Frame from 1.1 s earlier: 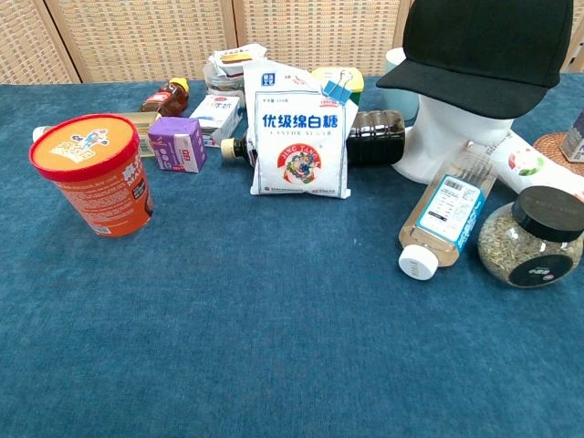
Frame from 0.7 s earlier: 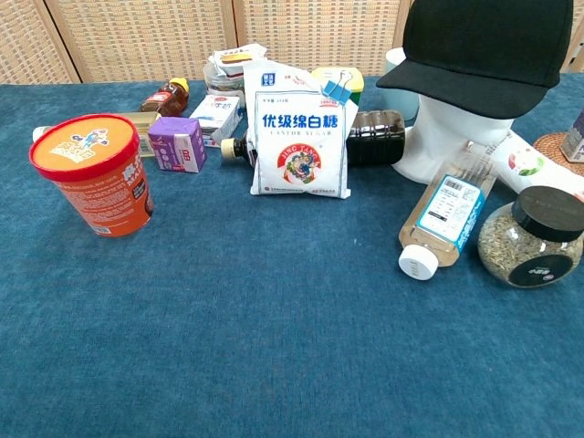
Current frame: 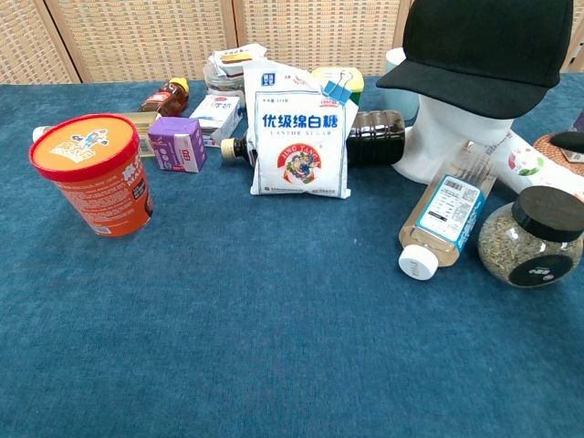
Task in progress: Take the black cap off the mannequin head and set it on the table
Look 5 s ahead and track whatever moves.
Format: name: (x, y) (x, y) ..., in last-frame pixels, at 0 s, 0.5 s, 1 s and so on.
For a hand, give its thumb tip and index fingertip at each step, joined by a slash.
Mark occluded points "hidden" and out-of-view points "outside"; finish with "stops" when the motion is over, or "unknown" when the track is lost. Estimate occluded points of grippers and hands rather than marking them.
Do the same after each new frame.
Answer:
black baseball cap: (482, 53) (482, 53) (482, 53) (482, 53) (483, 53) (478, 30) (461, 6) hidden hidden hidden (309, 12)
five-fingered robot hand: (550, 140)/(582, 5) (459, 154)/(433, 16) (434, 152)/(408, 55) (431, 117)/(409, 59) (432, 95)/(416, 71) (432, 62)/(416, 45) (438, 16)/(418, 9) outside outside outside (273, 23)/(246, 13)

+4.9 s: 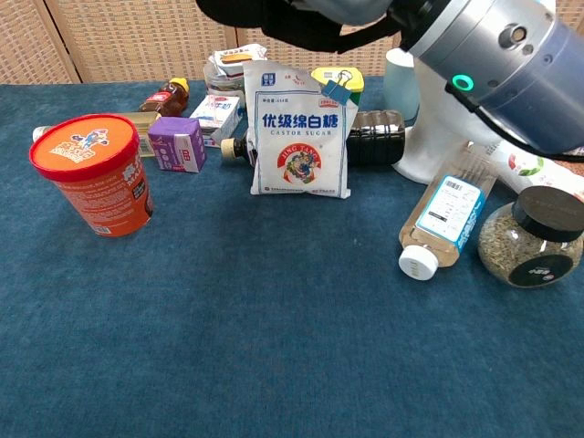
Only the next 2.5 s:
black baseball cap: (306, 2) (322, 51) (310, 92) (299, 149) stops
five-fingered robot hand: (274, 9)/(248, 0) (269, 78)/(235, 66) (330, 159)/(233, 94) (398, 172)/(289, 76) (495, 141)/(406, 5) outside

